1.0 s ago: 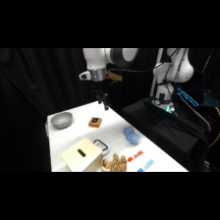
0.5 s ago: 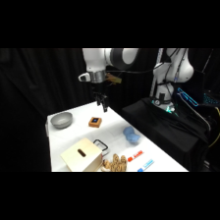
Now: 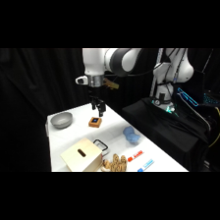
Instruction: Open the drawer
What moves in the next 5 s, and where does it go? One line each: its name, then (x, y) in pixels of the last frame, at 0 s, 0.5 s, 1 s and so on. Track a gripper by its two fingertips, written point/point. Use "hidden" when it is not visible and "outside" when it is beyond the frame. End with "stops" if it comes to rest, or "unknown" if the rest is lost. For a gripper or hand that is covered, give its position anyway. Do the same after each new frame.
wooden drawer with red front and black handle: (88, 154) (88, 154) (88, 154) (88, 154) (88, 154) (88, 154) (89, 153) (91, 151) (94, 149) (98, 147) (102, 143)
gripper: (94, 109)/(101, 116) (92, 117)/(99, 124) (92, 124)/(99, 132) (92, 131)/(99, 139) (91, 135)/(99, 143) (91, 136)/(98, 144) (93, 138)/(99, 146) (94, 138)/(101, 146) (98, 136)/(105, 143) (102, 134)/(109, 140) (106, 130)/(113, 136)

